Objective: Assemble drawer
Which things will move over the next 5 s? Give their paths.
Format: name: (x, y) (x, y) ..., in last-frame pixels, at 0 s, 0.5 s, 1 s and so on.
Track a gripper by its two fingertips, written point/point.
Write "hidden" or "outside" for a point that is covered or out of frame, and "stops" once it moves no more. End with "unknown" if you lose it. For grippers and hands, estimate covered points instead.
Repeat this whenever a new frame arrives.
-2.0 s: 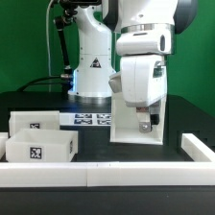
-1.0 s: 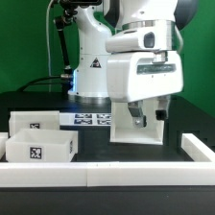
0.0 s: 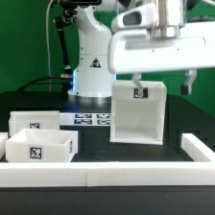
white drawer housing: (138, 112) (138, 112) (138, 112) (138, 112) (138, 112) (139, 112) (140, 113) (140, 113) (142, 116) (146, 120) (149, 124)
gripper: (147, 101)/(181, 98) (144, 76)/(177, 74) (142, 79)/(175, 78) (140, 78)/(171, 78) (149, 86)/(179, 86) (150, 91)/(179, 90) (162, 91)/(166, 91) (164, 91)/(165, 91) (168, 95)/(170, 95) (172, 98)/(174, 97) (175, 100)/(177, 100)

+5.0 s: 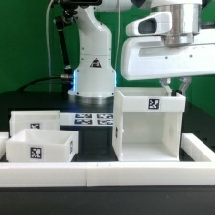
white drawer housing: (149, 124) (145, 128) (143, 129) (144, 129) (150, 128) (158, 128) (165, 129) (176, 130) stops
gripper: (175, 100)/(177, 100) (171, 106)/(173, 106) (174, 105)/(176, 105) (176, 109)/(179, 109) (182, 107)/(185, 107) (183, 109)/(186, 109) (179, 110)/(180, 110) (185, 114)/(186, 114) (186, 114)/(188, 114) (178, 108)/(201, 110) (174, 96)/(204, 94)

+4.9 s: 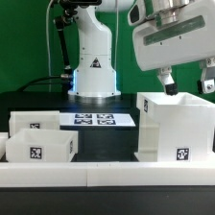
gripper: (175, 94)/(204, 92) (169, 100)/(207, 97) (161, 95)/(204, 90) (120, 84)/(161, 79) (56, 101)/(94, 96) (61, 104)/(99, 98) (52, 127)/(90, 123) (52, 130)/(89, 126) (49, 149)/(84, 146) (54, 154)/(84, 152) (67, 153)/(71, 153)

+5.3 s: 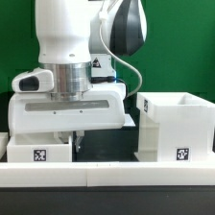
white drawer with knob: (41, 148) (54, 142) (63, 141) (69, 144) (75, 146) (92, 147) (102, 148) (110, 147) (117, 148) (122, 149) (125, 150)
gripper: (68, 153)/(70, 153) (79, 148)/(81, 148) (83, 141)/(85, 141) (82, 143)/(83, 142) (79, 144)/(79, 143) (83, 145)/(83, 145) (96, 146)/(95, 146) (96, 147)/(96, 146) (105, 148)/(105, 147) (105, 149)/(105, 148) (111, 150)/(111, 149)

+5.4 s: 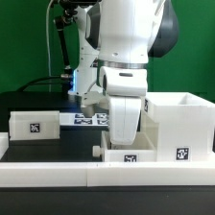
white drawer with knob: (128, 151) (127, 151) (128, 151) (135, 151) stops
gripper: (115, 150)/(115, 149) (114, 149)/(114, 149) (115, 150)/(115, 149) (120, 150)/(120, 149) (120, 150)/(119, 149) (120, 154)/(116, 143) (117, 138)/(113, 126) (103, 134)/(98, 122) (86, 148)/(85, 132) (86, 159)/(86, 142) (89, 162)/(88, 145)

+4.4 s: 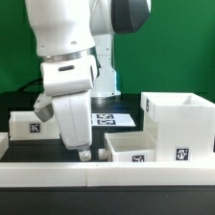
white drawer with knob: (134, 152) (134, 152) (134, 152) (147, 151) (147, 151) (155, 151) (161, 151) (170, 151) (171, 151) stops
gripper: (85, 158)/(85, 141) (89, 162)/(88, 145) (100, 162)/(97, 145) (118, 162)/(115, 145) (117, 163)/(114, 147) (124, 164)/(115, 150) (131, 164)/(122, 150) (143, 163)/(135, 149) (99, 163)/(95, 148) (80, 141)/(82, 128) (76, 138)/(81, 126)

